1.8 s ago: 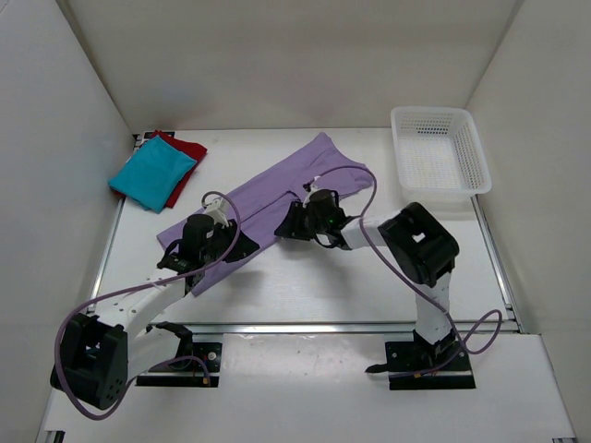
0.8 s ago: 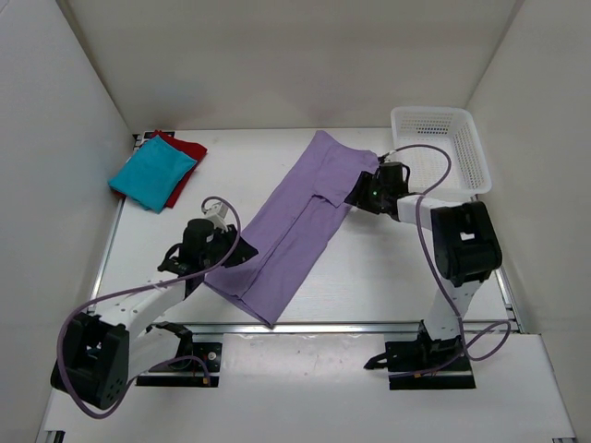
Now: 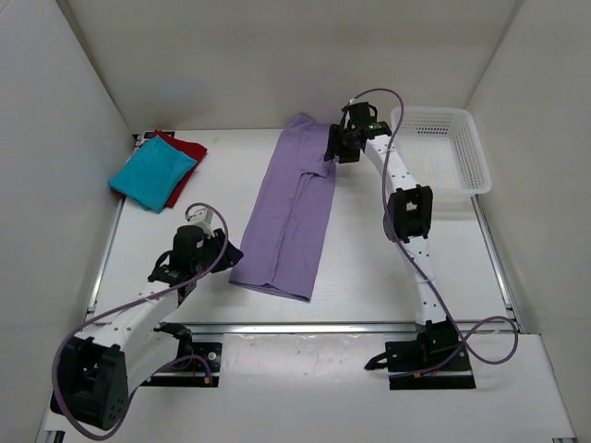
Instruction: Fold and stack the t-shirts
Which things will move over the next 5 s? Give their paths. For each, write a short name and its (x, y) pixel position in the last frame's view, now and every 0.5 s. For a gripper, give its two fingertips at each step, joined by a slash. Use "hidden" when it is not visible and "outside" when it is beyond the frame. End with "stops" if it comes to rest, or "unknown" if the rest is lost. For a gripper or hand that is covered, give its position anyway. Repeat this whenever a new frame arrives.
purple t-shirt: (293, 208) (295, 208) (300, 218) (304, 226) (304, 226) (307, 227) (309, 208) (309, 198) stops
robot's left gripper: (232, 255)/(241, 253) (229, 268)/(231, 267) (260, 297)/(260, 297) (247, 301)/(264, 300) (262, 308)/(265, 308) (261, 311)/(261, 311) (266, 238)/(266, 238) (272, 206)/(272, 206) (265, 192)/(269, 189) (285, 230)/(288, 229) (279, 249)/(281, 248)
robot's right gripper: (326, 160)/(340, 162) (336, 170)/(353, 169) (335, 295)/(349, 295) (339, 302)/(350, 304) (340, 310)/(344, 310) (342, 317)/(344, 317) (349, 232)/(351, 232) (345, 201)/(347, 202) (342, 189)/(348, 191) (324, 215)/(326, 215) (338, 252)/(340, 252)

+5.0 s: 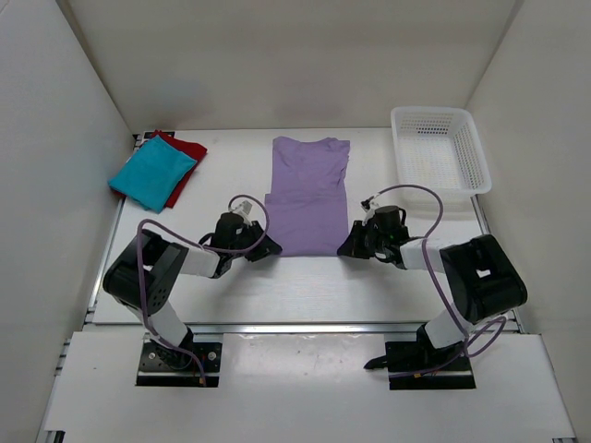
purple t-shirt: (308, 197) (308, 199) (309, 206) (311, 212) (313, 213) (315, 207) (317, 203) (317, 202) (317, 201) (317, 200) (314, 186)
robot's left gripper: (279, 249)/(281, 248) (262, 247)/(268, 245) (271, 253)/(272, 253) (264, 268)/(264, 268) (267, 239)/(267, 239) (282, 172)/(282, 172) (272, 159)/(277, 156) (299, 184)/(303, 182) (278, 181)/(283, 175) (263, 194)/(277, 186) (299, 193)/(299, 193)
robot's right gripper: (338, 252)/(340, 252) (345, 249)/(355, 251) (342, 249)/(346, 250) (340, 280)/(342, 280) (353, 256)/(355, 256) (355, 181)/(357, 182) (351, 167)/(357, 169) (339, 180)/(340, 181) (344, 184)/(346, 185) (328, 173)/(343, 176) (332, 209)/(345, 213)

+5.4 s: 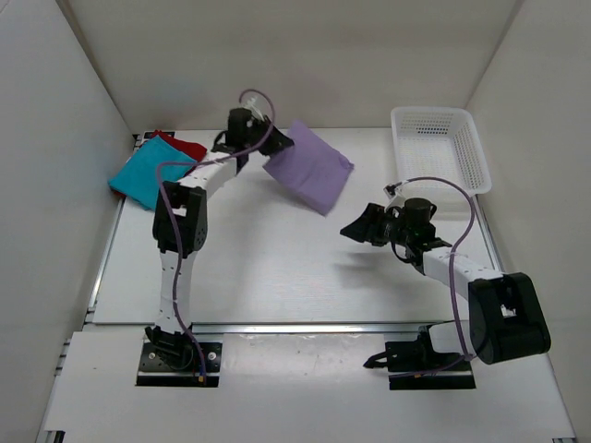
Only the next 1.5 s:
purple t-shirt: (310, 168) (193, 144) (161, 167) (161, 166)
robot's left gripper: (291, 142)/(291, 142) (144, 140)/(147, 131) (137, 201)/(138, 177) (174, 215)/(187, 194)
robot's right gripper: (340, 230)/(353, 233) (327, 250)/(339, 252) (324, 270)/(339, 271) (311, 282)/(331, 276)

